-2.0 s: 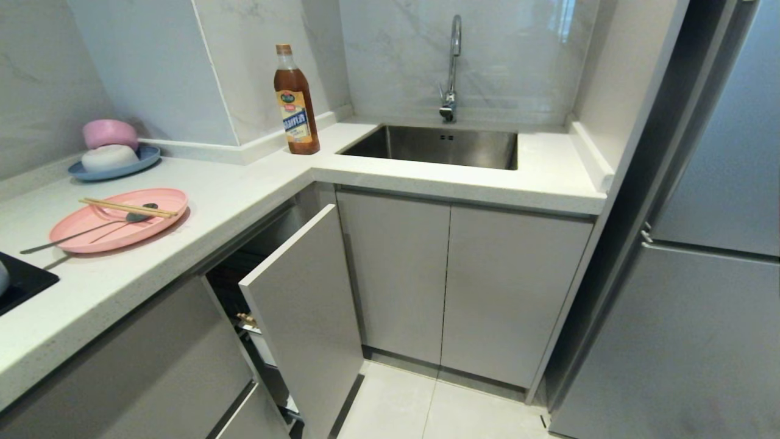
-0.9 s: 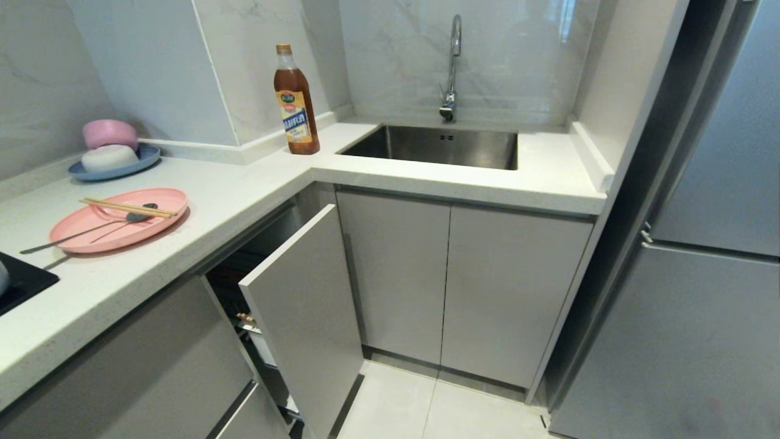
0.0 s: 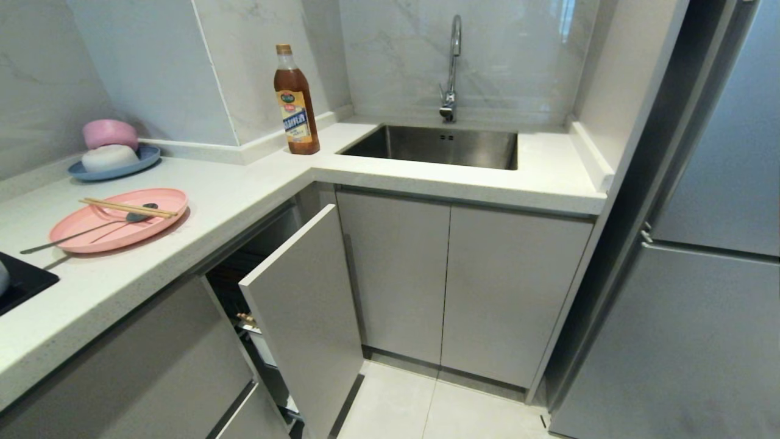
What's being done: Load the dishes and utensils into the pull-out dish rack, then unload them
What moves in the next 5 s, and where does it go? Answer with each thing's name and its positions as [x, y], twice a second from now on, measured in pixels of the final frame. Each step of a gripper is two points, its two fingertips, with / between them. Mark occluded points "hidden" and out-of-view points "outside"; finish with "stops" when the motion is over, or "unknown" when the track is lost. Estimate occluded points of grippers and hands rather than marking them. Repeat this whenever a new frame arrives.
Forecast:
pull-out dish rack drawer with grey front: [292, 327] [292, 327] [292, 327] [292, 327] [292, 327] [292, 327] [292, 327] [292, 327] [293, 327] [296, 327] [308, 331]
robot's left gripper: outside outside outside [81, 227]/[82, 227] [216, 217]/[217, 217] [251, 243]/[252, 243] [257, 246]/[265, 247] [250, 241]/[283, 246] [262, 247]/[303, 251] [281, 249]/[325, 253] [308, 251]/[353, 257]

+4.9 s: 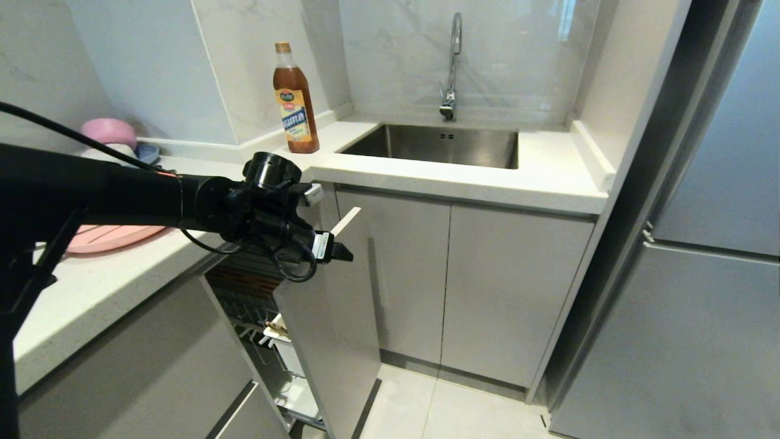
pull-out dish rack drawer with grey front: [306, 330] [319, 334] [331, 337] [340, 340] [347, 341] [353, 343] stops
robot's left gripper: [303, 250]/[348, 256] [335, 259]/[381, 266] [362, 269]/[410, 276] [388, 277]/[438, 286] [404, 280]/[455, 292] [398, 267]/[451, 278] [344, 200]/[366, 202] [59, 144]/[61, 144] outside outside outside

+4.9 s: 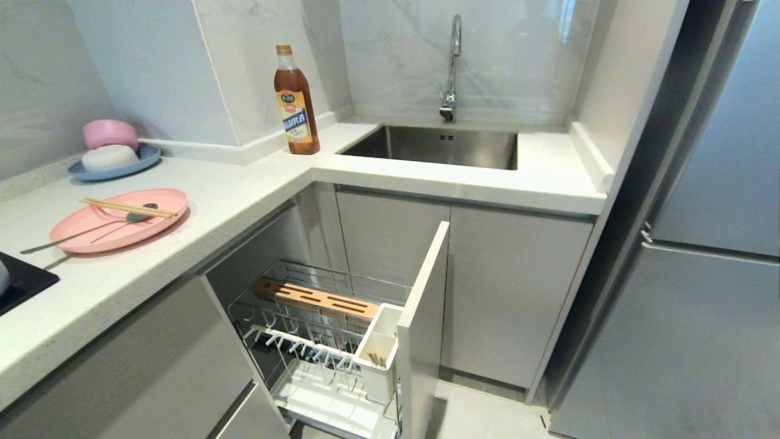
pull-out dish rack drawer with grey front: [353, 343] [353, 343] [352, 339] [350, 336] [347, 327] [340, 313] [333, 301] [329, 294] stops

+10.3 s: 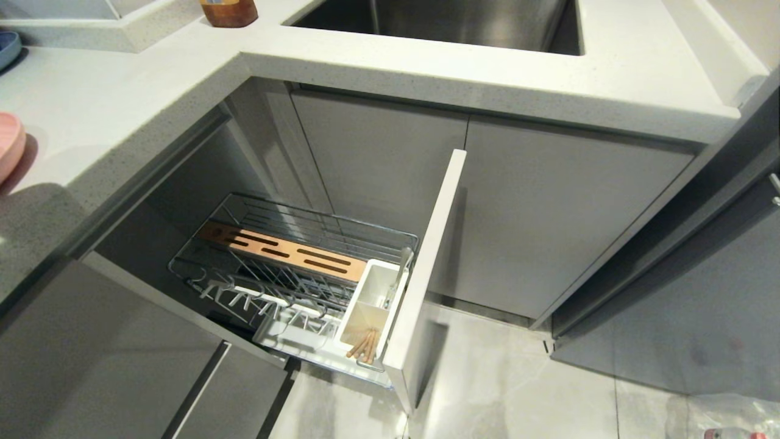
blue bowl: hidden [52, 54] [182, 91] [242, 132] [292, 167] [320, 182] [322, 196] [324, 208] [328, 211] [332, 214] [335, 216]
robot's left gripper: outside outside [182, 28]/[184, 25] [251, 85]/[253, 83] [292, 129]/[293, 127] [314, 134]/[315, 132] [315, 157]/[316, 155] [310, 173]/[310, 171] [315, 179]/[316, 177] [318, 187]/[318, 185] [322, 191]/[322, 189]

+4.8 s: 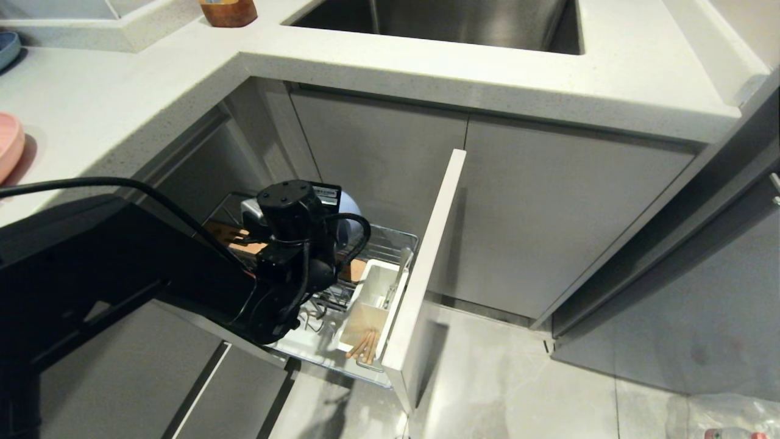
robot's left gripper: [321, 190]/[321, 188] [323, 192]/[323, 191] [328, 191]/[328, 189] [328, 190]/[328, 188] [327, 193]/[327, 192] [329, 195]/[329, 193] [332, 196]/[332, 195] [331, 208]/[335, 185] [325, 208]/[330, 168] [319, 181]/[322, 160] [315, 153]/[315, 152]

